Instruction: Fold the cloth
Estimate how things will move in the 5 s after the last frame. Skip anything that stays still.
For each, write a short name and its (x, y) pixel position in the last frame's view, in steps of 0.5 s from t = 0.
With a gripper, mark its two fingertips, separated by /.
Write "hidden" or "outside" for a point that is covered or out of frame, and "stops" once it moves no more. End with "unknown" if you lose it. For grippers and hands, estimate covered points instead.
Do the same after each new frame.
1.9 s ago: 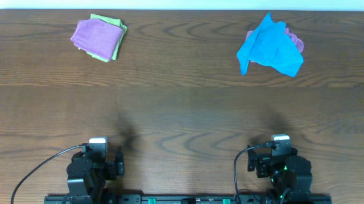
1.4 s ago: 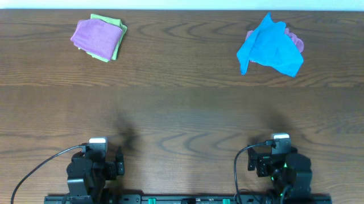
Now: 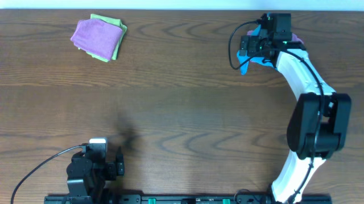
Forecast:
blue cloth: (271, 48) (271, 48) (271, 48) (266, 50) (232, 70) (178, 98) (141, 119) (166, 108) (177, 103) stops
robot's left gripper: (91, 148)/(120, 149) (91, 148)/(120, 149) (91, 148)/(120, 149) (91, 148)/(120, 149) (91, 148)/(120, 149) (91, 148)/(120, 149) (91, 148)/(120, 149) (91, 148)/(120, 149) (87, 149)/(116, 149) (97, 134)/(126, 136) (121, 126)/(144, 128)
robot's right gripper: (241, 44)/(266, 46) (236, 45)/(258, 47) (238, 48)/(249, 49) (244, 40)/(244, 40) (217, 54)/(217, 54) (164, 88)/(164, 88) (128, 105)/(128, 105) (205, 61)/(230, 55) (216, 79)/(238, 79) (211, 93)/(229, 95) (210, 94)/(227, 97)

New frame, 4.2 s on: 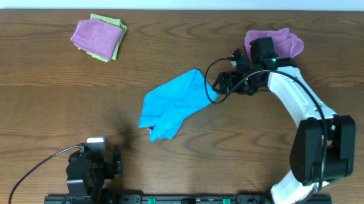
robot's left gripper: (87, 147)/(116, 147) (107, 135)/(133, 137) (131, 132)/(149, 126) (141, 140)/(154, 126) (147, 142)/(154, 125) (146, 144)/(153, 125) (150, 141)/(157, 123) (154, 136)/(161, 118) (159, 132)/(163, 119) (163, 137)/(168, 123) (165, 144)/(170, 131)
robot's right gripper: (213, 88)/(232, 89) (211, 92)/(228, 94) (210, 93)/(227, 97) (208, 92)/(225, 96) stops

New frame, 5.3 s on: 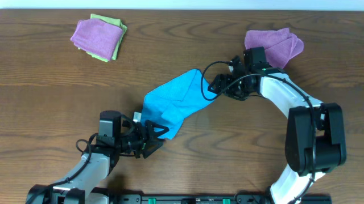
blue cloth: (177, 103) (177, 103) (177, 103) (176, 103) (174, 97) (173, 82) (176, 53) (184, 47) (188, 65) (195, 82) (197, 91)
robot's left gripper: (163, 143)/(168, 130) (162, 132)/(163, 127) (163, 126)/(163, 125) (164, 125)/(164, 124) (164, 115)/(164, 115) (152, 68)/(152, 68) (154, 25)/(154, 25) (153, 36)/(153, 35) (155, 74)/(155, 74) (157, 102)/(158, 101) (161, 120)/(170, 115)
robot's right gripper: (209, 89)/(224, 94) (209, 89)/(224, 94) (210, 91)/(226, 96) (204, 92)/(216, 97) (202, 98)/(202, 98) (209, 58)/(209, 58) (219, 25)/(219, 25) (221, 40)/(221, 40) (224, 73)/(224, 73) (228, 104)/(228, 104) (228, 108)/(228, 108)

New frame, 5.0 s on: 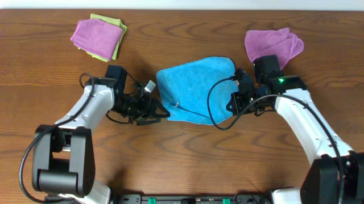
robot's left gripper: (161, 120)/(170, 116) (163, 115)/(173, 107) (171, 115)/(181, 106) (172, 112)/(182, 103) (179, 109)/(183, 106) (176, 111)/(183, 106) (184, 102)/(184, 102) (176, 99)/(177, 99) (175, 108)/(175, 108) (169, 83)/(169, 83) (167, 75)/(167, 75)
robot's right gripper: (228, 108)/(228, 108) (227, 107)/(227, 107) (227, 107)/(227, 107) (227, 106)/(227, 106) (227, 105)/(227, 105) (227, 106)/(227, 106) (227, 106)/(227, 106) (232, 114)/(232, 114) (232, 116)/(232, 116) (231, 88)/(231, 88) (226, 74)/(226, 74)

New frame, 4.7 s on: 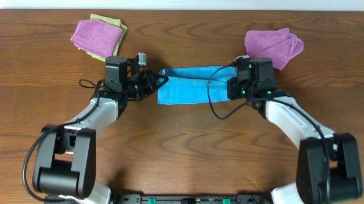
blue cloth: (197, 85) (198, 84) (198, 83) (198, 83) (198, 83) (198, 83) (198, 83) (197, 83) (196, 83) (191, 81) (183, 79)
robot's left gripper: (167, 78)/(167, 78) (167, 70)/(167, 69) (164, 75)/(168, 73) (152, 76)/(162, 68) (168, 75)/(168, 74) (167, 78)/(167, 78) (167, 81)/(167, 81) stops
robot's right gripper: (228, 82)/(228, 82) (226, 73)/(226, 73) (223, 78)/(233, 76) (224, 80)/(240, 77) (234, 80)/(253, 84) (230, 88)/(245, 96) (230, 87)/(244, 98) (221, 76)/(233, 87) (225, 80)/(225, 80) (212, 73)/(212, 73) (189, 63)/(189, 63)

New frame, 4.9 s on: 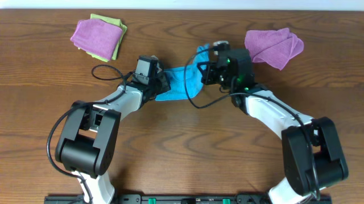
blue cloth: (184, 78) (178, 80) (174, 81) (171, 82) (170, 83) (169, 83) (169, 83) (169, 83) (170, 83) (172, 82) (179, 76)
robot's left gripper: (167, 83)/(167, 83) (166, 86)/(166, 86) (154, 73)/(154, 73) (135, 68)/(136, 68) (128, 68)/(134, 66) (116, 70)/(138, 62) (123, 83)/(142, 71) (137, 104)/(151, 89) (143, 108)/(157, 92) (154, 102)/(167, 87) (169, 91)/(173, 86)
robot's right gripper: (197, 64)/(197, 64) (177, 71)/(177, 71) (173, 77)/(173, 77) (160, 83)/(164, 81) (143, 97)/(154, 91) (171, 76)/(193, 71) (229, 106)/(253, 99) (236, 142)/(261, 136) stops

